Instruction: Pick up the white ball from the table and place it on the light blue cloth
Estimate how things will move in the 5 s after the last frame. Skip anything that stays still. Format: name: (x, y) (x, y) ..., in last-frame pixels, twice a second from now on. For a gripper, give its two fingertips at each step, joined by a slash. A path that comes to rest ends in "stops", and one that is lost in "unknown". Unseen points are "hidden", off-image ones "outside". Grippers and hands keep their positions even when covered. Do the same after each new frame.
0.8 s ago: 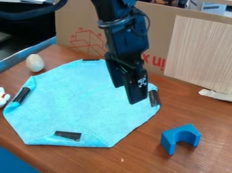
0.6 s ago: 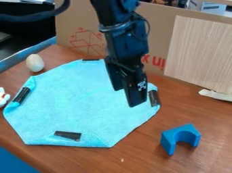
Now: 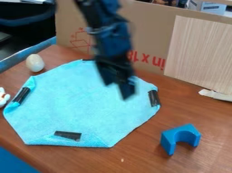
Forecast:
white ball: (35, 63) (35, 63) (35, 63) (35, 63) (35, 63) (35, 63) (34, 63) (37, 62) (49, 57) (62, 72) (62, 95)
black robot gripper: (109, 85)/(129, 98) (54, 69)/(76, 75) (18, 62)/(42, 62) (18, 62)/(42, 58) (19, 60)/(42, 55) (21, 64)/(44, 59) (23, 68)/(45, 64) (28, 69)/(48, 65) (40, 64)/(61, 60) (52, 79)/(74, 77) (52, 100)/(75, 101)

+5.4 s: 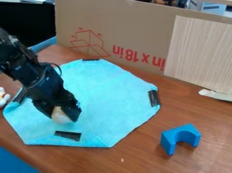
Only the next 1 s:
white ball: (62, 113) (63, 108) (65, 103)
black robot gripper: (52, 118)/(75, 121) (51, 109)/(72, 111) (50, 99)/(70, 100)

